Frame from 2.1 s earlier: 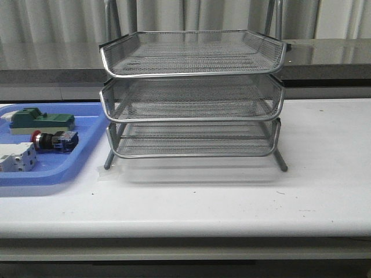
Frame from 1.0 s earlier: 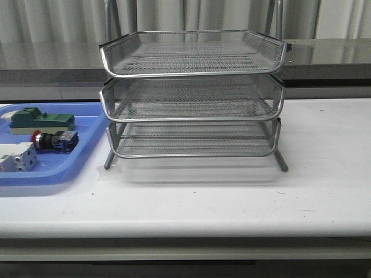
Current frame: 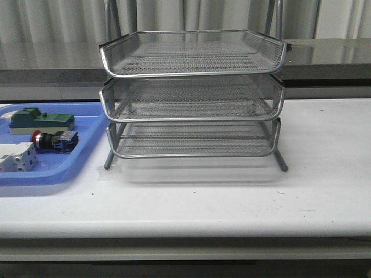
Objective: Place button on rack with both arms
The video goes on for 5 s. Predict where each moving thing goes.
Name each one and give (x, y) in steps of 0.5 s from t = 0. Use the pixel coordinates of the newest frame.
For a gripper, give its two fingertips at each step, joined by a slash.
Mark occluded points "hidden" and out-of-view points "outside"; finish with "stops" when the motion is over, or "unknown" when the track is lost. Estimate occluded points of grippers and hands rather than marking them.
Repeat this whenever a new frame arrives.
silver mesh tray: (192, 98) (192, 98) (192, 98) (192, 98) (192, 98) (192, 101) (193, 114) (195, 121) stops
robot's right gripper: outside outside (304, 81)/(325, 104) (269, 98)/(286, 118) (264, 111)/(268, 117) (263, 122)/(268, 127) (282, 155)/(288, 161) (295, 152)/(308, 165) (306, 104)/(336, 130) outside outside

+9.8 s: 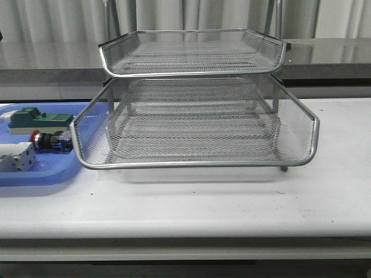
red-capped push button: (54, 141) (54, 141) (54, 141) (54, 141) (54, 141) (53, 127) (50, 102) (46, 78) (33, 41) (79, 24) (153, 73)
robot's left gripper: outside outside/(5, 38) (35, 75)/(48, 85) (58, 120)/(60, 135) (62, 118)/(62, 135) (64, 139)/(64, 156) (64, 135)/(64, 143) (61, 85)/(63, 93) (34, 39)/(38, 46) (85, 7)/(88, 14) (181, 83)/(183, 94)

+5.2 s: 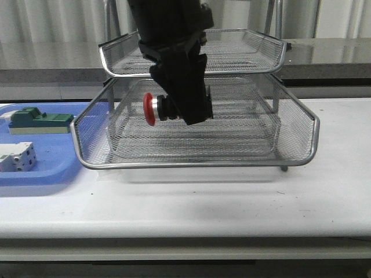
red-capped push button: (178, 107) (187, 111) (193, 122) stops
robot's left gripper: (198, 103)/(201, 115) (204, 104)/(210, 119) (204, 103)/(210, 120) (199, 71)/(209, 84) (99, 3)/(112, 8) outside outside outside outside outside outside

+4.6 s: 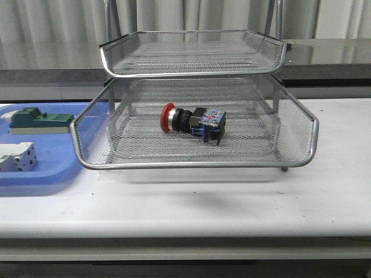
red-capped push button: (193, 122) (193, 122) (193, 122) (193, 122) (193, 120) (193, 112) (193, 98) stops
silver mesh tray: (195, 121) (195, 121) (195, 121) (195, 121) (195, 119) (195, 112) (193, 101) stops
robot's right gripper: outside outside (357, 96)/(357, 96) (248, 194)/(248, 194) (228, 218)/(228, 218) (209, 159)/(209, 159) (218, 152)/(218, 152) (216, 131)/(216, 131) (331, 40)/(331, 40) outside outside

